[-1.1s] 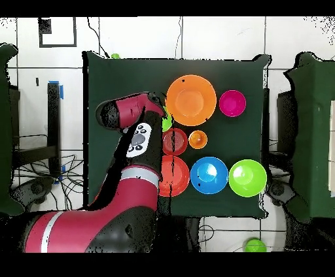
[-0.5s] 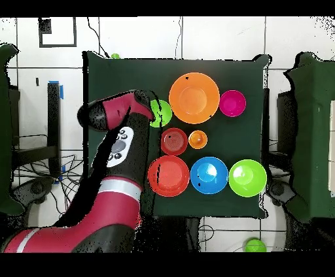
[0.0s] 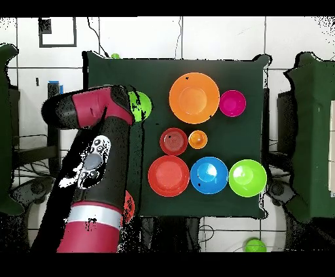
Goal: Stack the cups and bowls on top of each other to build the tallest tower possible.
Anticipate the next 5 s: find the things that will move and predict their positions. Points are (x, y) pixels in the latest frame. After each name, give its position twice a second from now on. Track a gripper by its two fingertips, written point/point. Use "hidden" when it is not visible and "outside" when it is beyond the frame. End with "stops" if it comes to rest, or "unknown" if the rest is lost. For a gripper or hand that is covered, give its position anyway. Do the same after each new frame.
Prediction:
small green bowl: (136, 107) (120, 102) hidden (181, 45) (193, 43) (196, 51) (208, 49) (218, 54) (210, 70) (206, 82) (205, 84)
gripper: (121, 106)/(121, 106) (112, 98)/(112, 98) (146, 62)/(146, 62) (172, 34)/(172, 34) (176, 39)/(176, 39) (177, 51)/(177, 51) (195, 48)/(195, 48) (203, 55)/(203, 55) (196, 71)/(196, 71) (193, 85)/(193, 85) (192, 84)/(192, 84)

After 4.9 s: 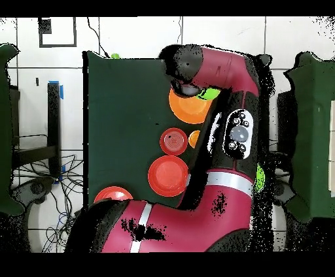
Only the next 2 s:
small green bowl: (206, 84) (202, 83) (197, 85) (194, 93) (199, 94)
gripper: (193, 85)/(193, 85) (188, 82)/(188, 82) (187, 83)/(187, 83) (180, 86)/(190, 85) (179, 84)/(190, 83)

